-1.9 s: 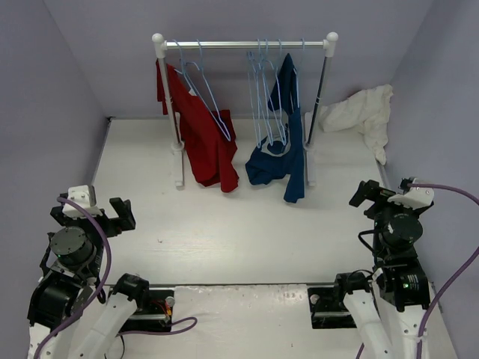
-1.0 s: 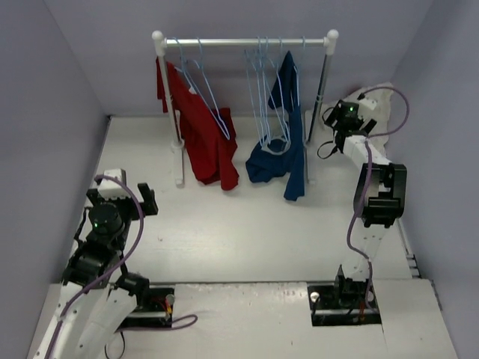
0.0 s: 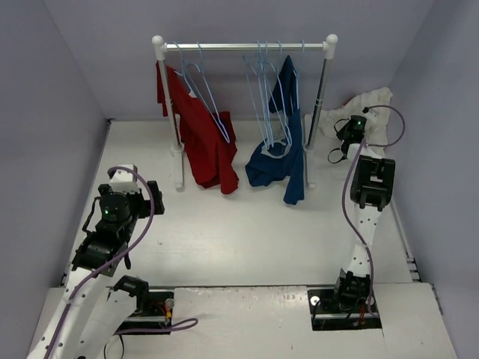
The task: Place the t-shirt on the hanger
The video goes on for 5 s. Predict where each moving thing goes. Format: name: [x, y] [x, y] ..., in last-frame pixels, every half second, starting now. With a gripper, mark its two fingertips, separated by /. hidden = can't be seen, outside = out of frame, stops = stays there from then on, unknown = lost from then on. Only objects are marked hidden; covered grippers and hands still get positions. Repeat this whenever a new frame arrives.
white t-shirt: [364, 118] [360, 127] [326, 190] [278, 196] [235, 231] [223, 245] [223, 245] [223, 245] [223, 245] [224, 241] [221, 209]
light blue hanger: [278, 97] [278, 97] [278, 97] [277, 97] [275, 96] [272, 95] stops
robot's left gripper: [130, 192]/[159, 190] [125, 189]/[155, 187] [105, 184]/[137, 183] [102, 197]/[134, 194] [107, 208]/[138, 204] [148, 225]/[174, 221] [173, 241]/[196, 236] [178, 237]/[199, 233] [187, 241]/[204, 237] [184, 240]/[200, 235] [184, 196]/[184, 196]
robot's right gripper: [342, 129]/[342, 129] [384, 95]/[384, 95] [334, 128]/[334, 128] [268, 140]/[268, 140] [196, 240]/[208, 227] [232, 208]/[246, 200] [236, 219]/[250, 210] [243, 211]/[243, 211] [242, 205]/[242, 205] [247, 193]/[247, 193] [252, 170]/[252, 170]

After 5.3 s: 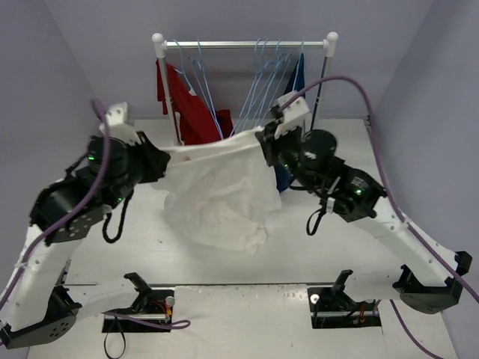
white t-shirt: [219, 187] [211, 177] [208, 222] [208, 200] [220, 211] [216, 231] stops
robot's left gripper: [167, 155]/[167, 155] [161, 146]/[161, 146] [171, 224]/[171, 224] [161, 141]/[161, 141] [178, 182]/[178, 182] [182, 229]/[182, 229] [193, 214]/[193, 214] [194, 216]/[194, 216] stops
robot's right gripper: [258, 132]/[258, 132] [259, 122]/[259, 122] [251, 210]/[251, 210] [241, 133]/[241, 133] [245, 181]/[245, 181] [252, 228]/[252, 228] [243, 172]/[259, 167] [272, 121]/[284, 120] [277, 122]/[288, 121] [278, 112]/[288, 112] [277, 103]/[285, 103]

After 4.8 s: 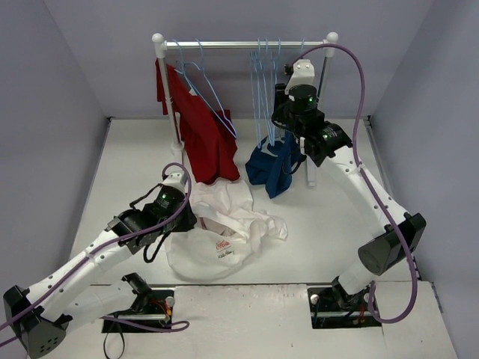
light blue hanger: [275, 96] [275, 96] [277, 96] [278, 96] [281, 96] [281, 96] [281, 96] [282, 94] [291, 88] [305, 105] [281, 128]
robot's right gripper: [280, 103]/[288, 102] [275, 107]/[283, 106] [276, 109]/[281, 108] [278, 120]/[280, 120] [282, 116]/[283, 116] [282, 116]/[283, 116] [282, 117]/[283, 117] [282, 118]/[282, 118] [296, 111]/[296, 111] [310, 145]/[310, 145] [314, 162]/[314, 162]

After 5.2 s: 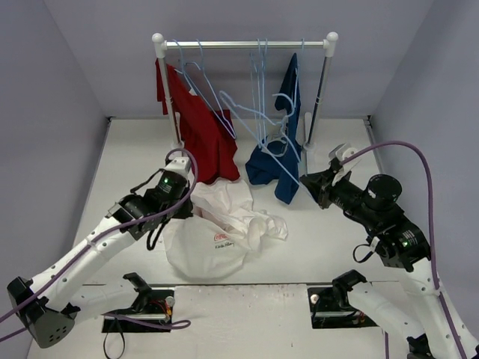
white t-shirt: [218, 230] [212, 223] [210, 220] [207, 217] [204, 213] [196, 201] [184, 187] [185, 192] [185, 193] stops
light blue hanger: [271, 135] [246, 176] [237, 191] [231, 197] [222, 195] [208, 176] [188, 156] [184, 160] [184, 160] [184, 158] [186, 162]
robot's left gripper: [190, 205]/[190, 205] [170, 183]/[170, 183] [170, 172]/[170, 172] [173, 169]/[173, 169] [179, 169]/[179, 169] [178, 143]/[178, 143] [179, 127]/[179, 127] [180, 138]/[180, 138] [181, 133]/[183, 133] [168, 145]/[175, 146] [145, 145]/[162, 155]
robot's right gripper: [300, 176]/[300, 176] [281, 205]/[281, 205] [274, 215]/[274, 215] [270, 219]/[270, 219] [261, 212]/[261, 212] [252, 192]/[252, 192] [237, 172]/[237, 172] [234, 176]/[234, 176] [230, 174]/[230, 174] [231, 170]/[231, 170] [231, 181]/[231, 181]

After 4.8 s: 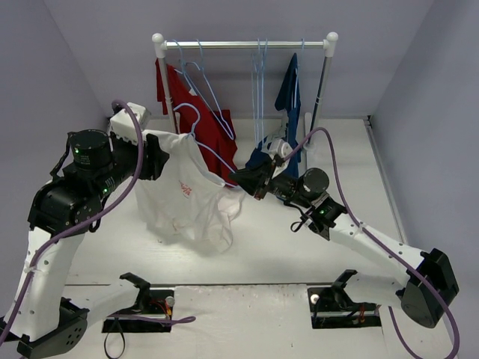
white t-shirt: [186, 191] [181, 202] [180, 208] [180, 211] [179, 214] [176, 216] [175, 219] [170, 224] [171, 225] [171, 227] [175, 226]
light blue hanger: [186, 157] [184, 172] [184, 183] [185, 186] [187, 189] [183, 190] [181, 188] [176, 191] [176, 193] [177, 195] [177, 203]
robot's left gripper: [154, 149]/[166, 153] [151, 146]/[170, 168] [161, 155]/[174, 180] [171, 174]/[171, 174] [174, 184]/[174, 184] [166, 187]/[166, 187] [165, 190]/[165, 190] [160, 191]/[160, 191] [162, 193]/[162, 193] [160, 197]/[160, 197] [158, 209]/[158, 209]
robot's right gripper: [230, 174]/[230, 174] [230, 187]/[230, 187] [229, 194]/[229, 194] [233, 192]/[233, 192] [235, 193]/[236, 191] [246, 178]/[262, 163] [232, 192]/[246, 187] [211, 204]/[224, 202] [201, 201]/[212, 198] [218, 207]/[218, 207] [248, 186]/[248, 186]

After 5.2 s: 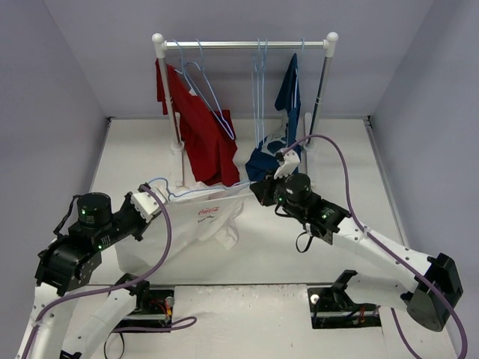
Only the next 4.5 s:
white t-shirt: [177, 225] [183, 217] [190, 206] [195, 203] [191, 217] [189, 227] [188, 232] [191, 231] [194, 227] [198, 224]
light blue hanger: [177, 207] [180, 194] [185, 180] [195, 174] [201, 185] [200, 199] [200, 205] [204, 200] [207, 198] [208, 197]
robot's left gripper: [160, 208]/[160, 208] [161, 196]/[161, 196] [168, 177]/[168, 177] [181, 176]/[181, 176] [192, 193]/[192, 193] [195, 213]/[195, 213] [196, 214]/[196, 214] [194, 201]/[194, 201] [194, 199]/[194, 199] [196, 195]/[196, 195]
robot's right gripper: [253, 185]/[253, 185] [257, 169]/[257, 169] [243, 153]/[243, 153] [230, 153]/[230, 153] [222, 171]/[222, 171] [224, 189]/[225, 188] [226, 185]/[227, 184] [219, 185]/[219, 185] [207, 181]/[207, 181] [229, 170]/[234, 164]

